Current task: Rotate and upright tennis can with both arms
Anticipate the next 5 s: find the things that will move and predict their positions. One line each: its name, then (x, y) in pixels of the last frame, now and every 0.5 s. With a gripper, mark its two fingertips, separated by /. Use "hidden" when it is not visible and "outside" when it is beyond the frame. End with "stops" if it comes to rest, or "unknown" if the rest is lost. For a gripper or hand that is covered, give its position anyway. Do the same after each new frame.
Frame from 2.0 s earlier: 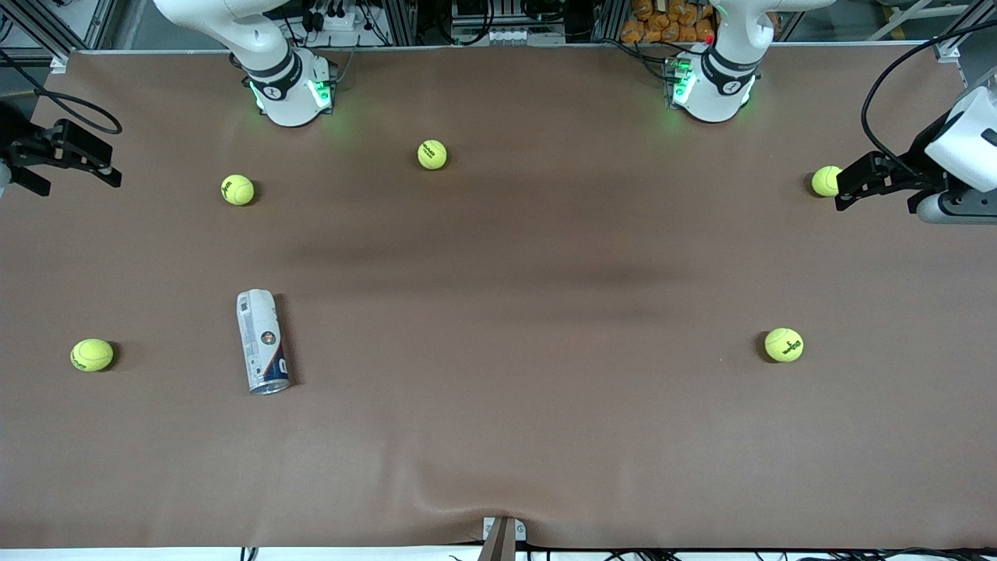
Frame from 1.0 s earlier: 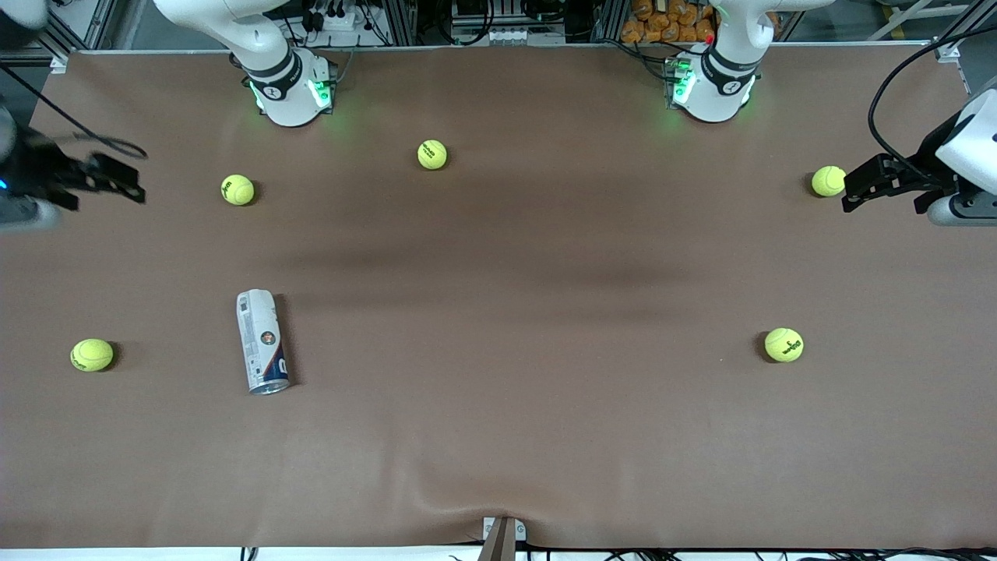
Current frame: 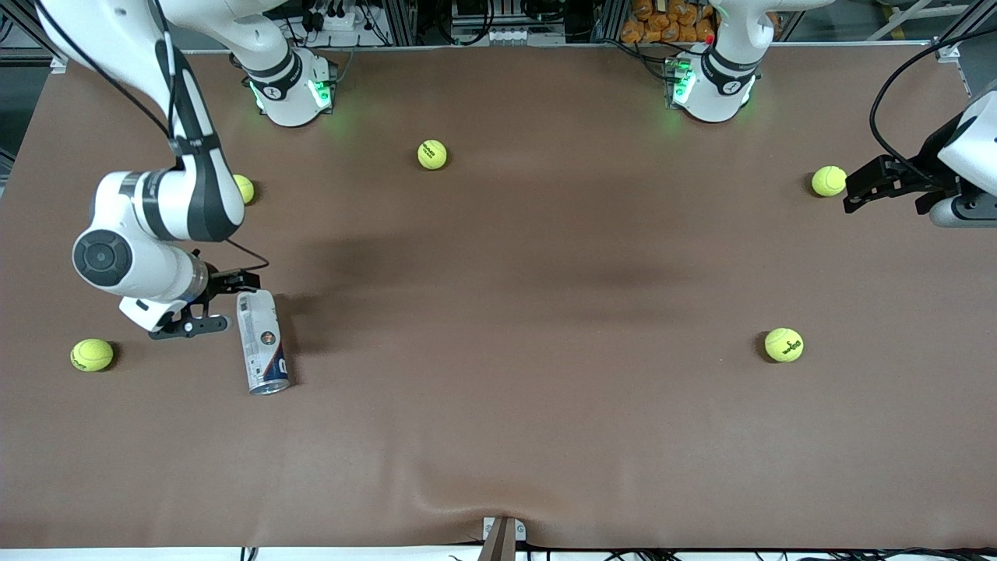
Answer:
tennis ball can: (262, 341) (262, 341) (262, 341) (259, 344) (272, 351) (287, 359) (303, 366) (356, 349) (410, 332) (463, 315) (490, 300)
robot's right gripper: (205, 294)/(251, 287) (223, 316)/(266, 308) (225, 324)/(269, 316) (226, 332)/(269, 324) (230, 338)/(273, 329) (237, 345)/(271, 337) (282, 361)/(318, 348) (357, 355)/(391, 337) (411, 336)/(441, 313) (441, 325)/(462, 298) (473, 318)/(483, 288)

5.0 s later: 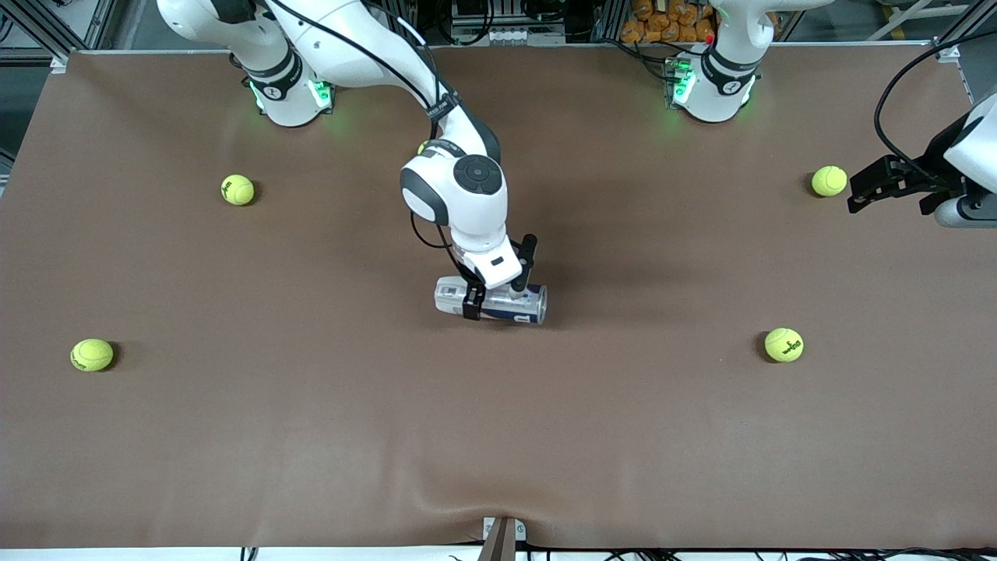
tennis ball can: (491, 299) (500, 289) stops
robot's left gripper: (853, 208)/(919, 209) (852, 208)/(919, 209) (850, 208)/(916, 209) (848, 206)/(915, 207) (824, 203)/(882, 207) (787, 214)/(833, 219) (735, 226)/(774, 232) (668, 240)/(702, 246) (628, 258)/(653, 265) (598, 267)/(612, 276) (569, 268)/(582, 276)
robot's right gripper: (474, 318)/(483, 288) (488, 307)/(490, 278) (496, 306)/(496, 273) (497, 303)/(497, 268) (453, 282)/(461, 241) (285, 310)/(322, 266) (142, 330)/(197, 295) (70, 297)/(135, 287) (40, 256)/(104, 253) (44, 226)/(106, 223) (28, 215)/(94, 212)

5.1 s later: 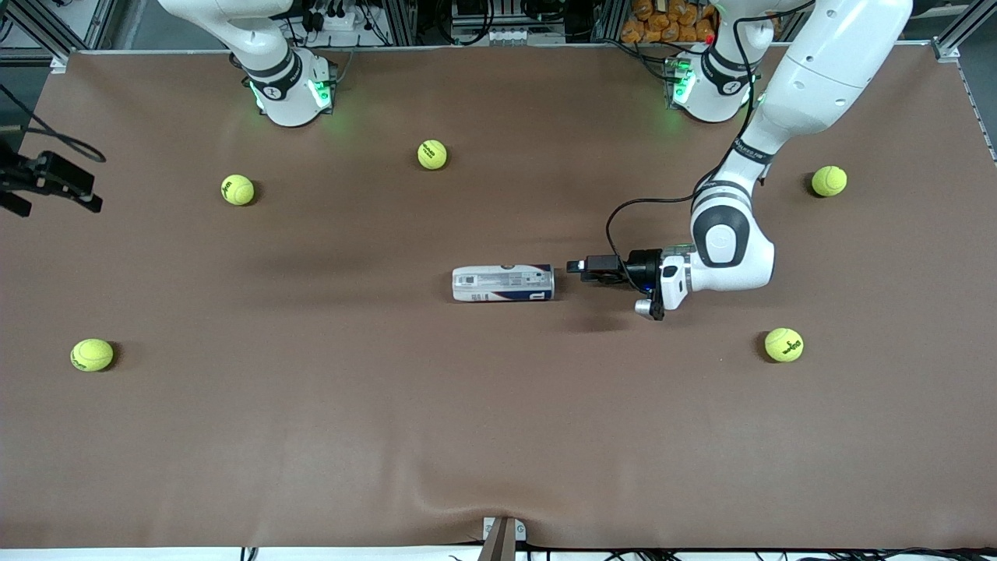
tennis ball can: (503, 282) (503, 282) (501, 285) (499, 288) (496, 292) (495, 281) (494, 266) (495, 243) (514, 231) (506, 231) (506, 236)
robot's left gripper: (567, 269)/(580, 276) (554, 272)/(566, 280) (537, 274)/(547, 281) (535, 277)/(539, 280) (533, 287)/(534, 287) (513, 278)/(514, 278) (506, 261)/(508, 261) (482, 226)/(484, 226) (494, 213)/(497, 213) (484, 218)/(486, 217) (482, 225)/(484, 224)

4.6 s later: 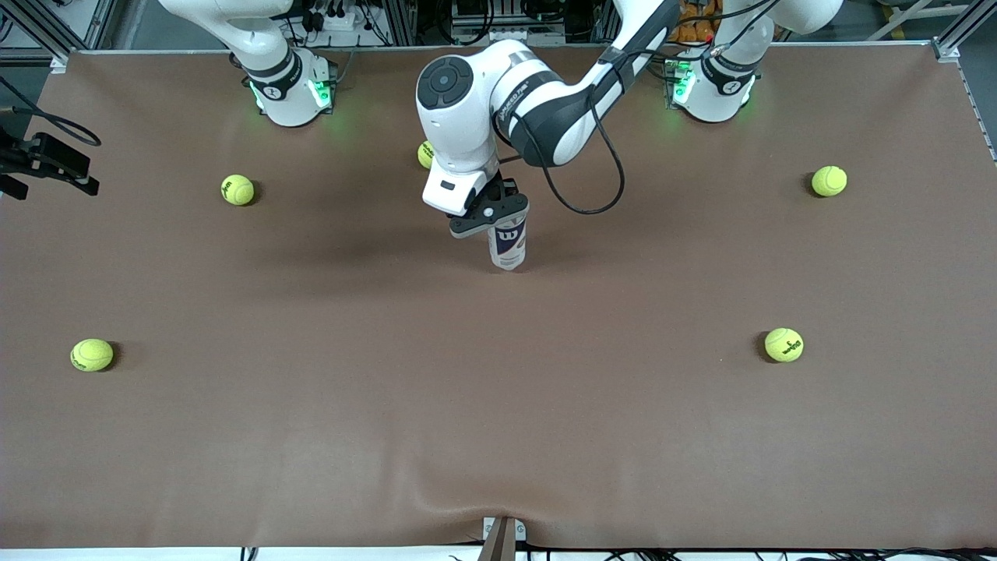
robot's left gripper: (484, 220)/(487, 219) (482, 227)/(485, 226) (482, 230)/(485, 229) (469, 234)/(495, 224) (457, 227)/(497, 213) (490, 238)/(540, 220) (580, 269)/(635, 251) (661, 298)/(718, 282) (758, 315)/(818, 302) (809, 311)/(871, 300) (838, 238)/(905, 230)

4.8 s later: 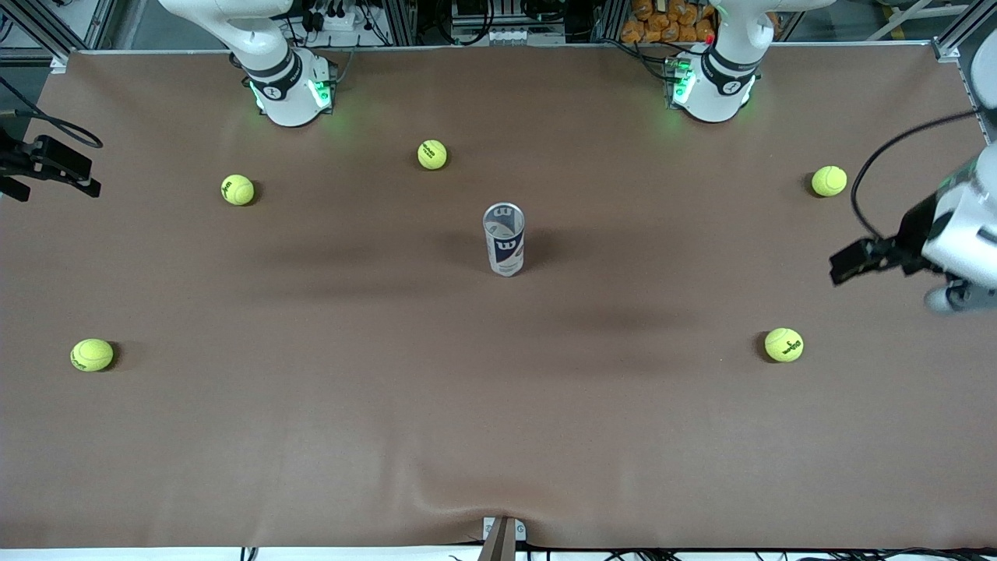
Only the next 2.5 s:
robot's left gripper: (836, 278)/(901, 268) (841, 202)/(908, 197) (843, 197)/(911, 193) (845, 202)/(912, 197) (882, 204)/(950, 200) (880, 205)/(947, 201)
robot's right gripper: (30, 195)/(96, 191) (32, 193)/(97, 189) (25, 186)/(92, 180) (17, 184)/(87, 177) stops

